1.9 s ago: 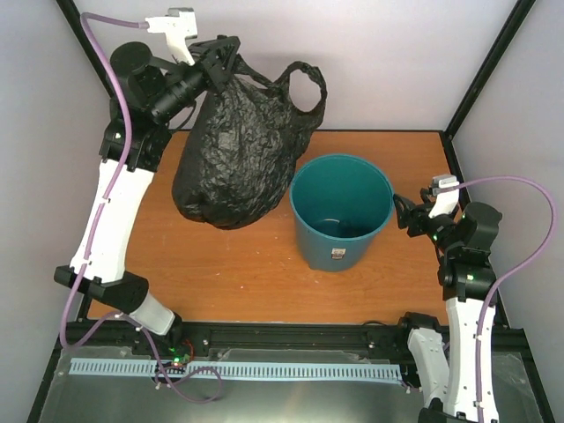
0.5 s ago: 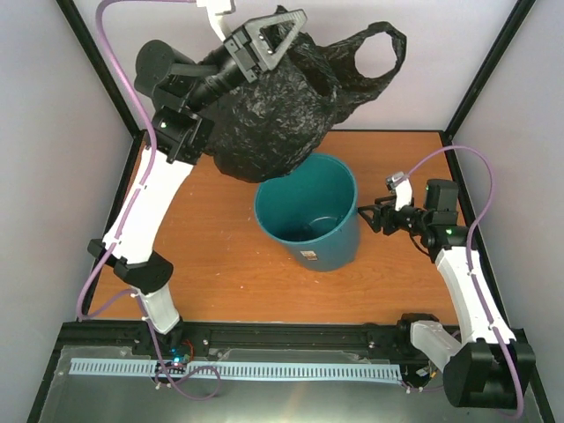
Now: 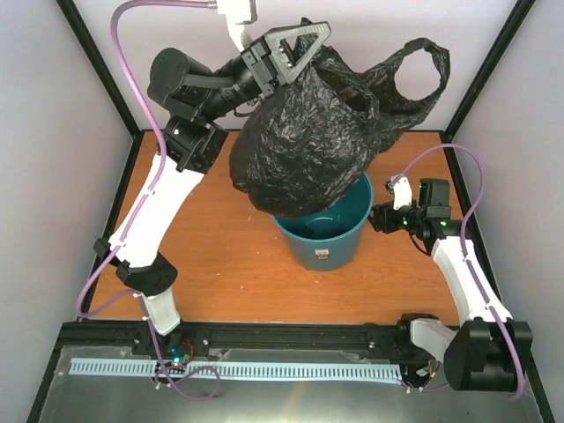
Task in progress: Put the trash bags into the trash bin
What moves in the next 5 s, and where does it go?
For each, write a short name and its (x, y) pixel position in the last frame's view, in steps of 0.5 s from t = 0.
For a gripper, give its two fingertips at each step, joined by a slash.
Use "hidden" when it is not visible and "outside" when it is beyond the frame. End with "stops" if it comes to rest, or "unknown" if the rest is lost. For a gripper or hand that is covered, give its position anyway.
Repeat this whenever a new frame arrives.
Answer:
black trash bag: (324, 126) (323, 146) (318, 149) (315, 151) (312, 163) (308, 174) (318, 165) (342, 154) (350, 159) (338, 162) (317, 166)
teal trash bin: (321, 212) (309, 216) stops
robot's left gripper: (327, 27)/(327, 27) (339, 38)/(339, 38) (350, 41)/(350, 41) (336, 46)/(336, 46) (323, 81)/(323, 81) (317, 96)/(317, 96) (313, 66)/(313, 66) (292, 58)/(292, 58) (265, 69)/(265, 69) (244, 81)/(244, 81) (234, 100)/(234, 100)
robot's right gripper: (364, 212)/(382, 207) (348, 229)/(362, 225) (360, 220)/(374, 216) (383, 196)/(406, 180) (400, 162)/(429, 145) (413, 136)/(444, 123) (439, 102)/(440, 102) (433, 92)/(434, 91) (434, 102)/(435, 101) (412, 76)/(412, 75) (336, 84)/(337, 83)

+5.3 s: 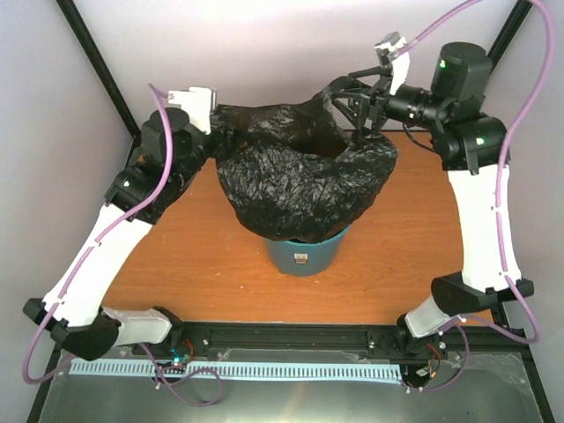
black trash bag: (305, 167) (303, 165) (302, 162) (301, 161) (284, 166) (280, 167) (294, 165) (299, 164) (299, 159) (299, 157) (312, 163)
robot's left gripper: (224, 116)/(224, 116) (214, 114)/(214, 114) (216, 116)/(216, 116) (215, 115)/(215, 115) (211, 116)/(211, 116) (215, 116)/(215, 116) (228, 121)/(228, 121) (230, 120)/(230, 120) (233, 122)/(233, 122) (233, 122)/(233, 122) (250, 128)/(250, 128)
robot's right gripper: (329, 97)/(348, 79) (407, 102)/(449, 84) (391, 175)/(417, 162) (375, 187)/(393, 170) (325, 210)/(333, 191) (323, 212)/(333, 199) (345, 211)/(361, 194) (356, 263)/(361, 243) (338, 256)/(339, 241) (327, 204)/(336, 192) (353, 200)/(367, 185)

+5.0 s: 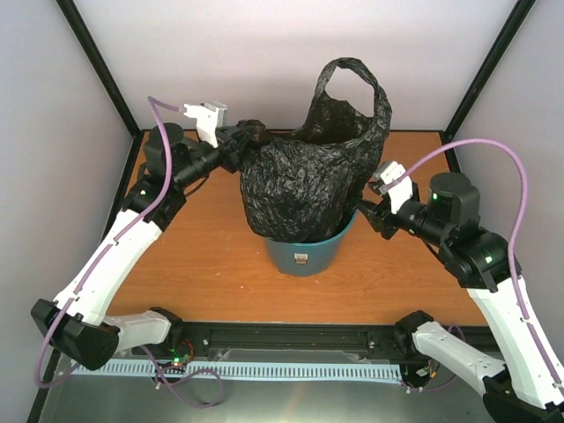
black trash bag: (313, 163) (309, 163) (310, 162) (311, 162) (312, 162) (313, 163) (314, 165) (312, 176) (310, 184) (312, 195) (310, 190)
robot's left gripper: (251, 129)/(251, 129) (254, 130)/(254, 130) (253, 130)/(253, 130) (254, 130)/(254, 130) (263, 136)/(263, 136) (263, 136)/(263, 136) (259, 135)/(259, 135) (267, 140)/(267, 140) (272, 147)/(272, 147) (277, 192)/(277, 192) (271, 194)/(271, 194)
robot's right gripper: (354, 200)/(368, 185) (325, 241)/(328, 224) (289, 242)/(290, 226) (293, 214)/(298, 200) (296, 240)/(298, 222) (256, 242)/(256, 227) (276, 204)/(279, 194) (288, 226)/(292, 207) (350, 151)/(374, 131) (346, 187)/(365, 163) (331, 226)/(336, 197)

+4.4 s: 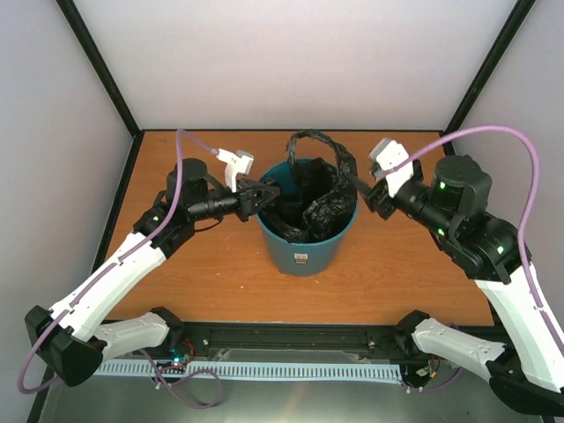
black trash bag: (312, 196) (310, 191) (308, 186) (307, 186) (307, 187) (303, 203) (299, 218) stops
robot's left gripper: (278, 191)/(278, 191) (271, 194)/(271, 194) (268, 185)/(268, 185) (268, 187)/(268, 187) (267, 193)/(267, 193) (254, 217)/(254, 217) (250, 224)/(250, 224) (246, 243)/(246, 243) (236, 238)/(248, 241) (214, 232)/(234, 237) (221, 222)/(240, 233)
robot's right gripper: (350, 176)/(371, 153) (333, 227)/(338, 198) (325, 214)/(325, 184) (322, 214)/(320, 185) (319, 208)/(318, 204) (334, 241)/(334, 240) (333, 255)/(333, 254) (325, 253)/(325, 253) (329, 268)/(332, 249) (343, 255)/(351, 222) (327, 250)/(329, 210)

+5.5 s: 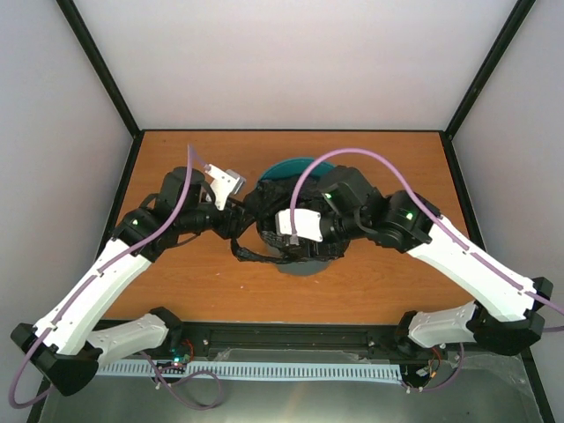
black trash bag: (296, 220) (300, 217) (304, 212) (305, 209) (305, 207) (303, 199) (303, 198) (302, 201) (302, 206) stops
robot's left gripper: (242, 206)/(258, 217) (238, 205)/(252, 217) (252, 175)/(269, 189) (271, 180)/(281, 188) (275, 159)/(275, 159) (260, 148)/(260, 148) (255, 153)/(266, 156) (252, 167)/(265, 170) (240, 179)/(256, 183) (205, 187)/(227, 192) (237, 219)/(245, 226)
robot's right gripper: (292, 250)/(290, 222) (313, 204)/(313, 203) (333, 188)/(334, 187) (345, 177)/(345, 176) (363, 176)/(364, 175) (363, 164)/(363, 163) (362, 167)/(362, 166) (354, 178)/(355, 177) (355, 192)/(363, 186) (369, 211)/(386, 196) (375, 226)/(387, 200)

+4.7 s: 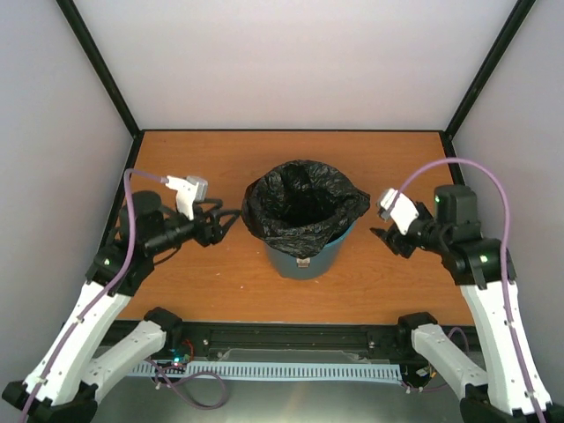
robot's left gripper: (222, 202)/(238, 211) (240, 223)/(249, 230) (254, 230)/(256, 231) (254, 245)/(254, 245) (255, 260)/(255, 260) (260, 248)/(260, 248) (263, 243)/(263, 243) (261, 251)/(261, 251) stops
robot's right gripper: (373, 229)/(387, 209) (371, 226)/(380, 199) (341, 233)/(343, 209) (349, 246)/(349, 240) (348, 263)/(348, 262) (342, 253)/(345, 225) (338, 248)/(338, 238) (340, 262)/(340, 261) (341, 264)/(342, 260) (358, 202)/(365, 194) (358, 194)/(371, 186)

